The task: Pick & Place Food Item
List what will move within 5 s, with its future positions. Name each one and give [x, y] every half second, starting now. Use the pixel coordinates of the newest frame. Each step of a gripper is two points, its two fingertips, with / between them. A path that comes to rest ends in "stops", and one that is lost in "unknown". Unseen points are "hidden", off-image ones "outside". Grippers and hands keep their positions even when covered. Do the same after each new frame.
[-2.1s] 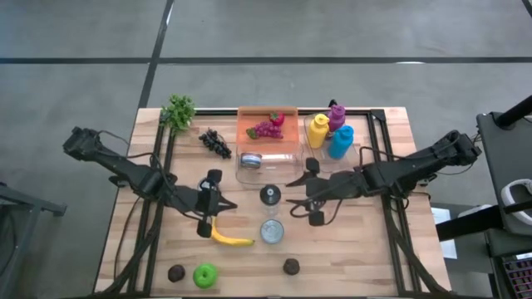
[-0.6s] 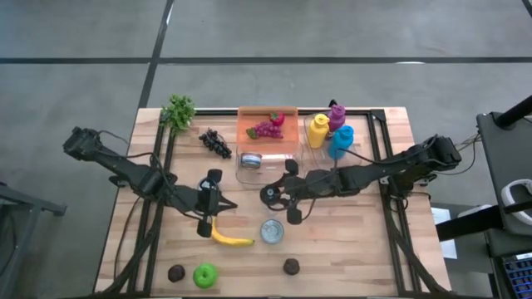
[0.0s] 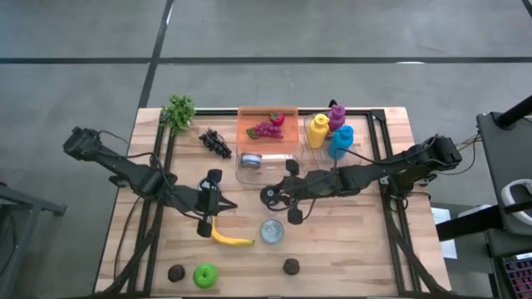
clear bottle with black cap: [270, 200] [270, 200] [275, 196] [298, 164] [321, 144] [329, 139] [328, 137] [326, 141] [326, 144] stops
robot's right gripper: [267, 196]/[267, 192] [267, 196]/[267, 192] [273, 190]/[273, 186] [298, 157]/[300, 153] [326, 130]/[329, 127] [334, 125]/[338, 122] [329, 123]/[333, 120] [327, 127]/[331, 125] [328, 132]/[332, 131] stops

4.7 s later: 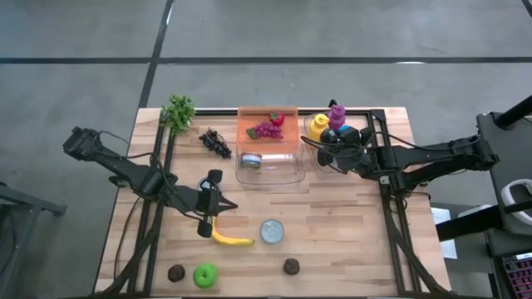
robot's right gripper: [327, 133]/[332, 130] [325, 134]/[334, 130] [324, 134]/[335, 129] [322, 132]/[334, 126] [315, 141]/[324, 133] [313, 151]/[316, 147] [292, 189]/[292, 189] [288, 219]/[288, 219] [292, 236]/[292, 236] [292, 239]/[290, 234] [294, 242]/[289, 231]

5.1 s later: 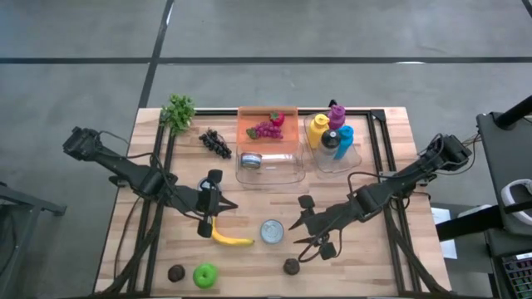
robot's right gripper: [294, 243]/[289, 231] [293, 242]/[290, 232] [294, 242]/[289, 231] [294, 242]/[290, 232] [300, 251]/[295, 240] [306, 250]/[301, 241] [305, 251]/[300, 242] [303, 252]/[298, 242] [307, 255]/[298, 239] [304, 266]/[292, 246] [298, 275]/[285, 255]

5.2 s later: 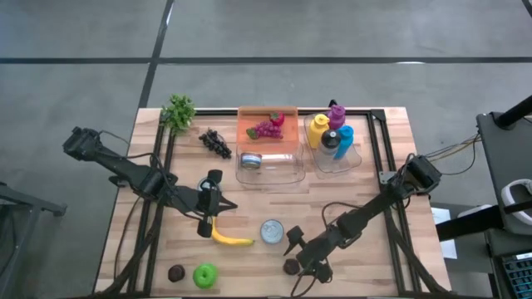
robot's right gripper: [298, 275]/[284, 256] [298, 276]/[284, 257] [295, 279]/[281, 261] [292, 280]/[279, 262] [293, 279]/[281, 264] [291, 278]/[283, 267] [291, 277]/[282, 266] [291, 277]/[282, 266] [288, 277]/[280, 265] stops

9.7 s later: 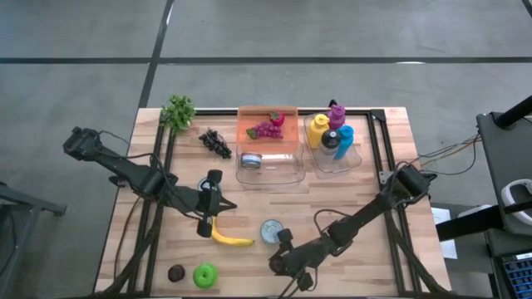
dark brown round fruit: [278, 264] [280, 266] [279, 260] [278, 253] [277, 214] [275, 174] [274, 135] [280, 111] [277, 109] [275, 109] [272, 113]
robot's right gripper: [274, 274]/[270, 262] [276, 276]/[271, 263] [276, 273]/[271, 259] [273, 263]/[270, 248] [266, 234]/[268, 219] [257, 182]/[262, 170] [263, 138]/[271, 129] [272, 111]/[280, 104] [274, 96]/[283, 90] [270, 103]/[278, 97] [271, 112]/[279, 105]

